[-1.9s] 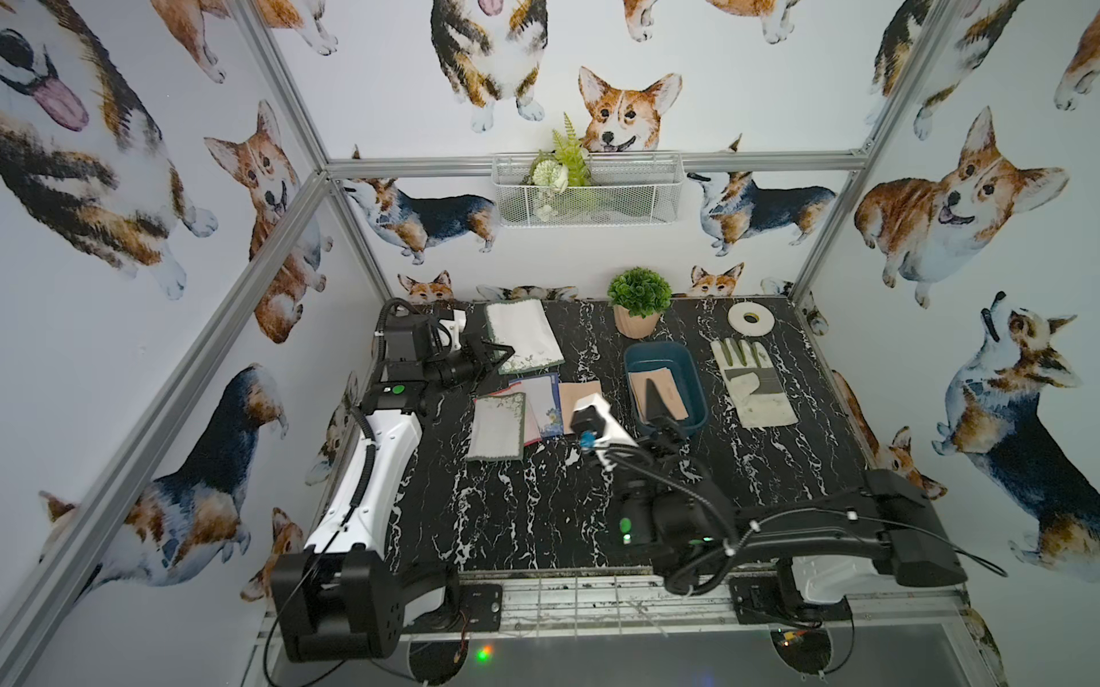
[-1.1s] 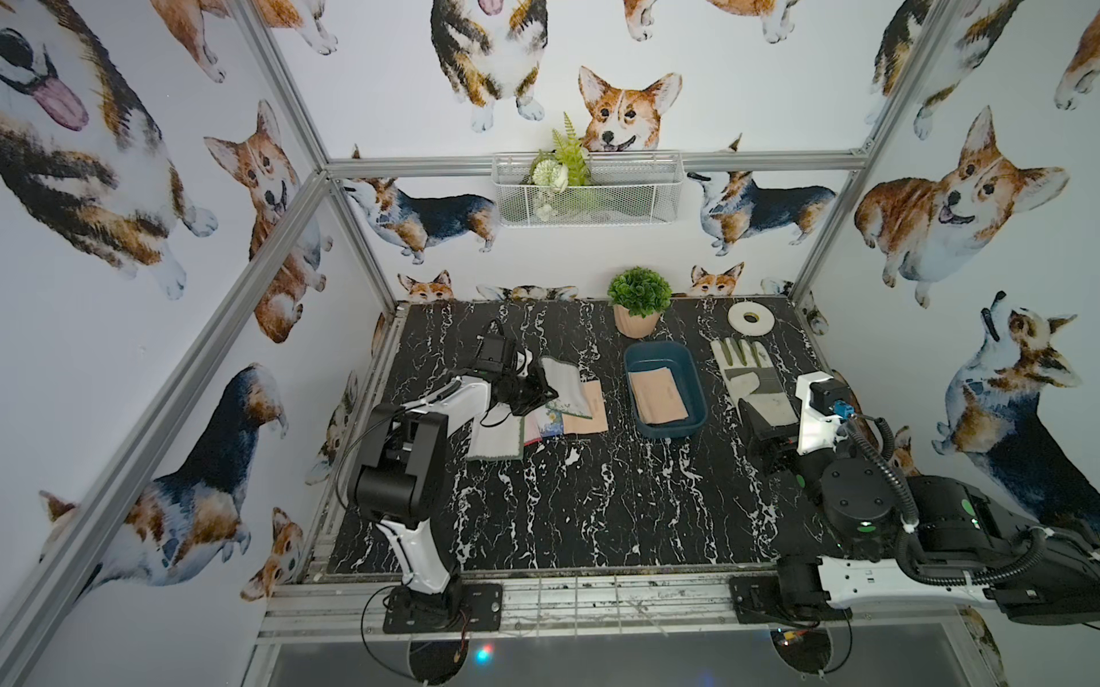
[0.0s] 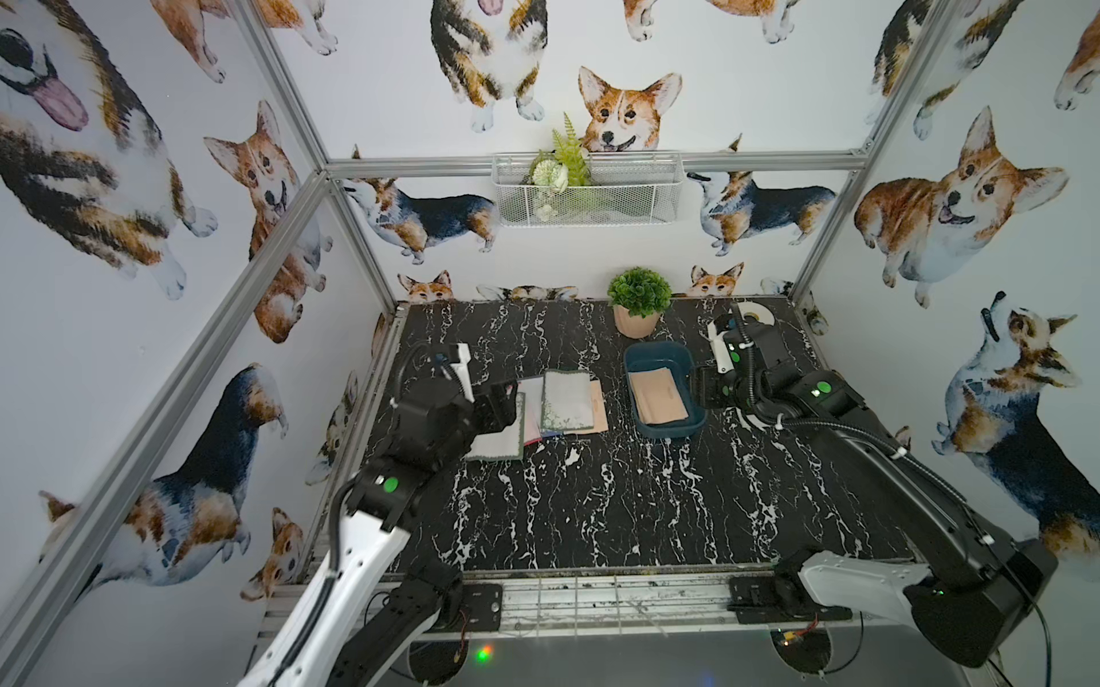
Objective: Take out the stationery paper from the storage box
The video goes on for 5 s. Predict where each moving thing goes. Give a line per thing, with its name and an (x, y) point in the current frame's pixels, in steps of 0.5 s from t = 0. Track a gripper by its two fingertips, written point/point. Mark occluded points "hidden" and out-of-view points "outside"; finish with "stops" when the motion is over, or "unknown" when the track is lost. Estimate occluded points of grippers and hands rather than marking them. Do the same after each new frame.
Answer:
peach paper sheet: (657, 395) (657, 395) (657, 396) (658, 396) (660, 393) (666, 374) (672, 355) (675, 346) (666, 373) (658, 395) (658, 395)
robot's left gripper: (483, 387)/(516, 382) (447, 430)/(481, 424) (442, 443)/(476, 435) (442, 449)/(475, 440) (443, 450)/(476, 441) (445, 451)/(478, 442) (504, 430)/(530, 422) (542, 404)/(557, 397) (533, 408)/(551, 403) (532, 414)/(551, 408) (530, 417)/(549, 411)
robot's right gripper: (685, 380)/(716, 378) (647, 375)/(675, 376) (650, 376)/(678, 375) (656, 393)/(683, 391) (666, 402)/(679, 401) (674, 383)/(675, 383) (691, 362)/(692, 362) (692, 358)/(692, 358) (671, 397)/(671, 397) (663, 390)/(685, 392) (653, 391)/(679, 389)

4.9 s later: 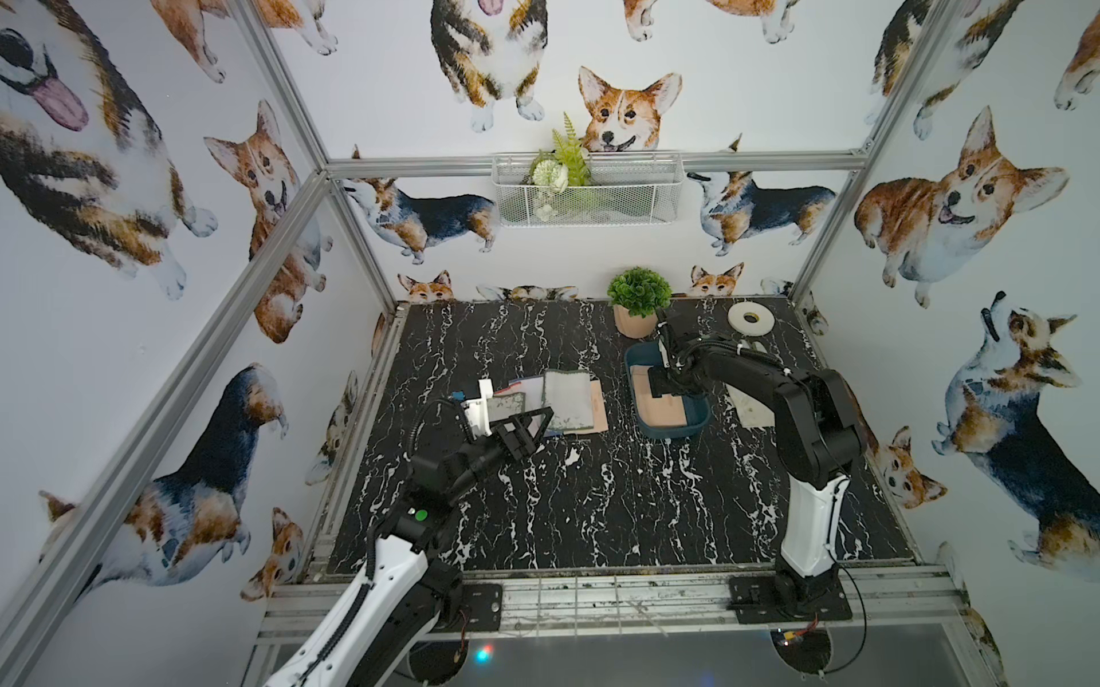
robot's right gripper: (654, 390)/(680, 388) (652, 400)/(675, 396) (666, 397)/(671, 396) (669, 378)/(678, 376) (669, 384)/(680, 381) (674, 383)/(677, 382) (674, 380)/(675, 380) (664, 389)/(687, 386) (668, 396)/(685, 394) (678, 388)/(679, 388) (683, 358)/(683, 358)

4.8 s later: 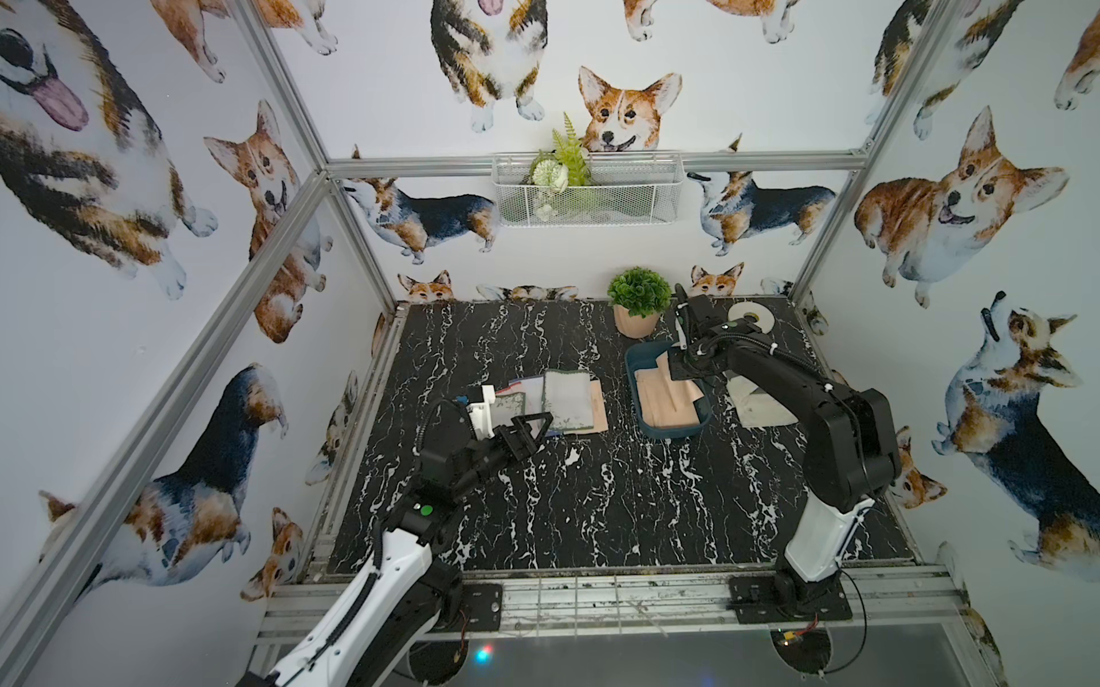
peach paper sheet: (677, 380) (664, 379) (651, 378) (645, 381) (645, 387) (637, 398) (626, 410) (624, 414) (625, 416) (615, 410) (588, 392)
robot's left gripper: (531, 425)/(550, 415) (566, 403)/(575, 394) (604, 388)/(612, 385) (629, 381)/(631, 379) (629, 387)/(629, 387) (610, 394)/(610, 394) (607, 410)/(607, 410) (606, 412)/(606, 412) (603, 415)/(604, 415) (599, 417)/(599, 417) (579, 398)/(579, 398)
robot's right gripper: (681, 369)/(682, 369) (677, 353)/(678, 353) (663, 372)/(663, 372) (656, 376)/(656, 376) (657, 375)/(658, 375) (651, 383)/(679, 385) (656, 391)/(646, 381) (648, 401)/(634, 389) (642, 404)/(642, 403) stops

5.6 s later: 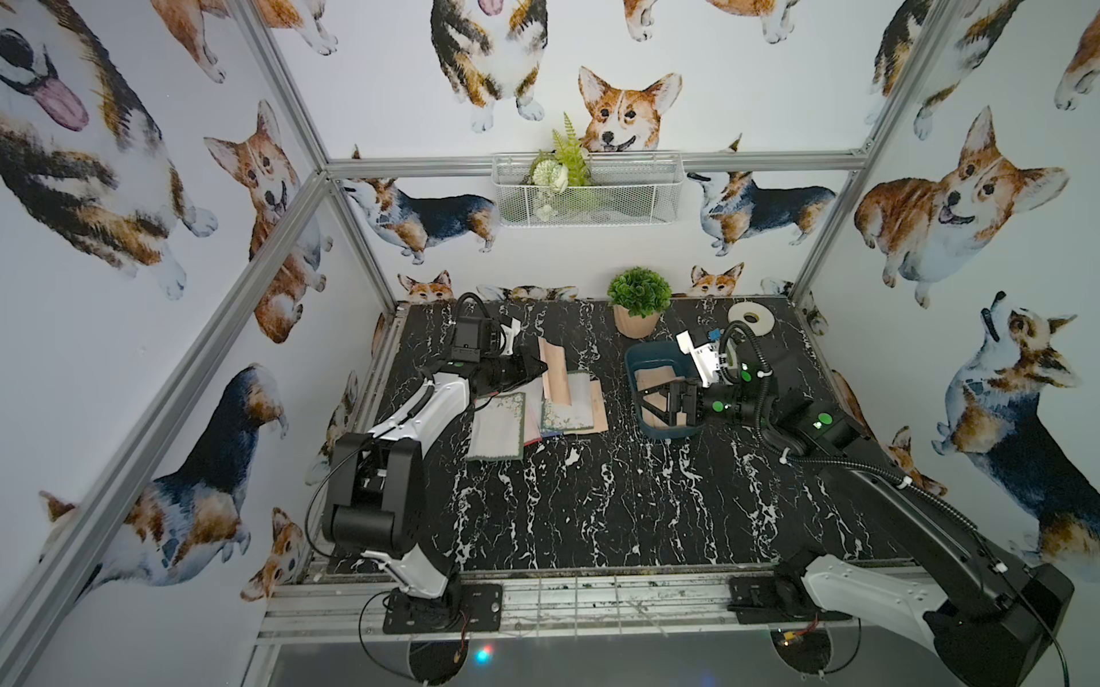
peach paper sheet: (555, 371) (548, 383) (542, 394) (536, 404) stops
peach paper sheet: (665, 397) (665, 397) (665, 397) (665, 397) (664, 396) (662, 395) (666, 393) (673, 390) (677, 388) (666, 373) (648, 380)
robot's left gripper: (546, 366)/(546, 366) (537, 383)/(538, 383) (494, 397)/(519, 388) (468, 398)/(502, 385) (467, 406)/(500, 392) (467, 414)/(500, 400) (475, 410)/(506, 396) (529, 392)/(544, 377) (528, 394)/(544, 380) (556, 388)/(569, 373) (592, 383)/(611, 377)
robot's right gripper: (637, 397)/(660, 391) (642, 397)/(676, 390) (660, 392)/(700, 387) (654, 405)/(692, 401) (656, 415)/(693, 410) (663, 412)/(685, 410) (671, 390)/(690, 388) (665, 384)/(693, 380) (665, 403)/(689, 399) (645, 383)/(671, 376) (629, 402)/(657, 394)

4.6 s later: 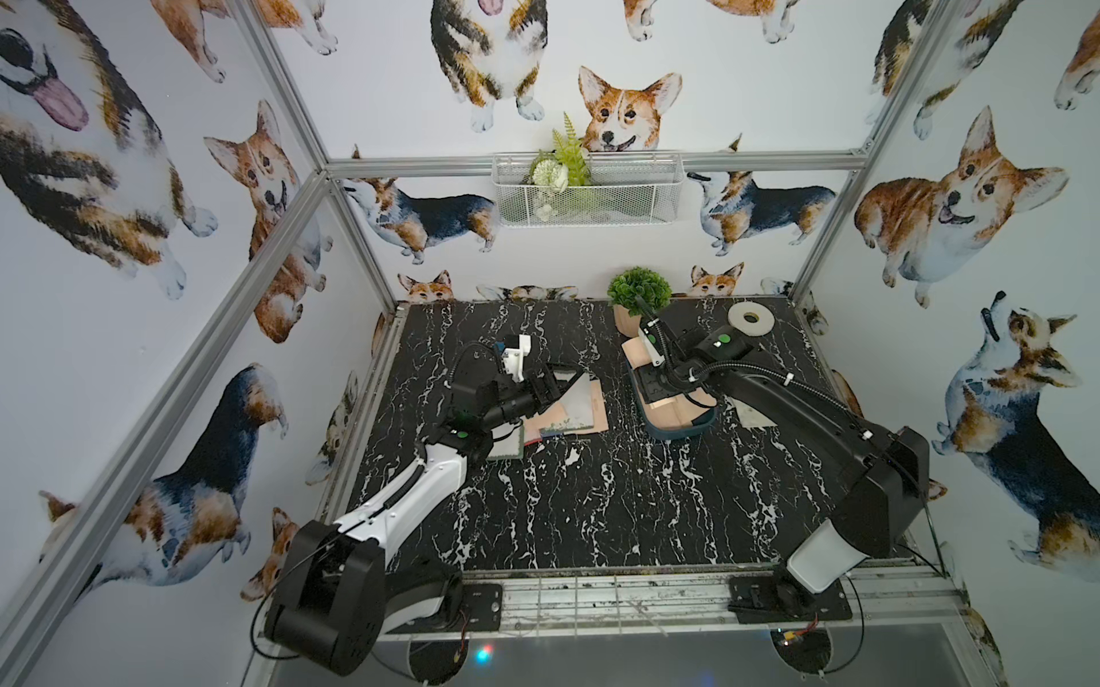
peach paper sheet: (663, 369) (644, 383) (637, 387) (629, 391) (601, 392) (573, 403) (558, 403) stops
robot's left gripper: (568, 382)/(581, 370) (595, 382)/(614, 377) (607, 376)/(623, 372) (613, 371)/(617, 371) (607, 370)/(607, 370) (548, 362)/(551, 360) (550, 361)/(554, 357) (502, 350)/(523, 344) (481, 404)/(509, 397) stops
robot's right gripper: (640, 388)/(667, 379) (626, 403)/(654, 396) (613, 414)/(641, 405) (613, 415)/(640, 407) (614, 414)/(645, 404) (636, 421)/(672, 408) (654, 427)/(691, 415) (692, 406)/(734, 401) (683, 395)/(720, 386) (691, 398)/(716, 391) (705, 389)/(705, 389)

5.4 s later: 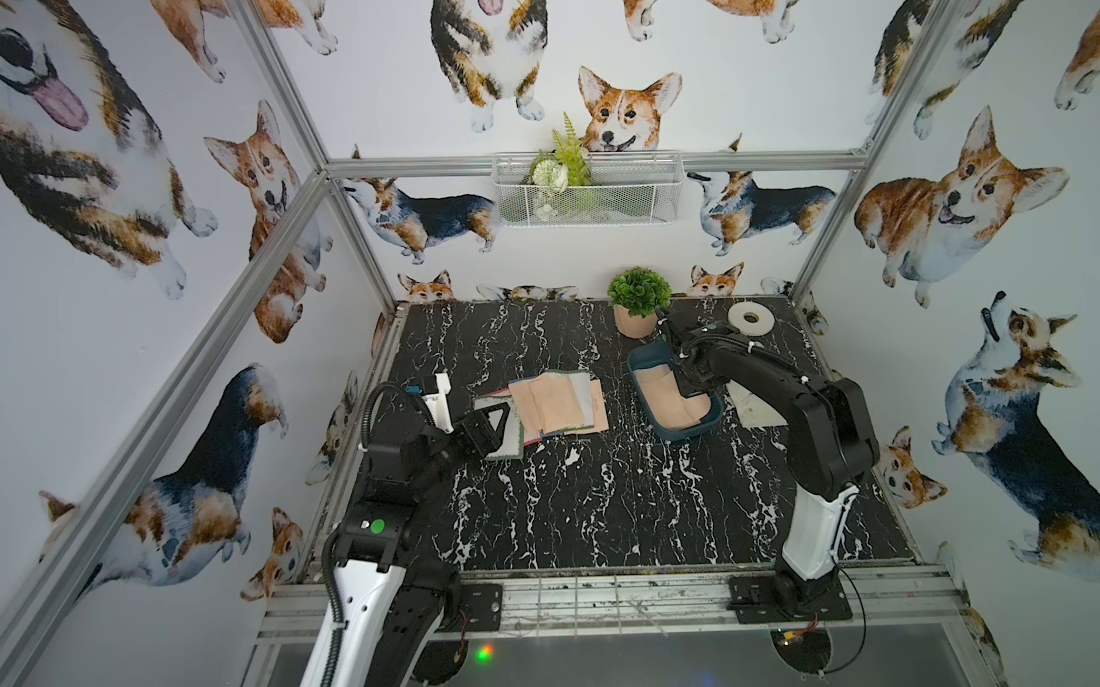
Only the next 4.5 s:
peach paper sheet: (672, 393) (649, 378) (622, 372) (586, 379) (557, 386) (557, 391) (553, 395) (532, 396) (522, 409) (519, 418)
robot's left gripper: (479, 414)/(507, 406) (506, 411)/(524, 401) (527, 394)/(532, 388) (536, 385)/(539, 383) (541, 384)/(543, 383) (542, 388)/(542, 388) (538, 389)/(538, 389) (514, 379)/(514, 379) (510, 403)/(510, 403) (485, 422)/(502, 410)
robot's right gripper: (703, 385)/(704, 385) (680, 377)/(681, 377) (637, 383)/(637, 383) (606, 390)/(606, 390) (588, 396)/(588, 396) (590, 401)/(590, 401) (599, 411)/(616, 410) (622, 419)/(649, 418) (636, 427)/(671, 425) (643, 427)/(683, 423)

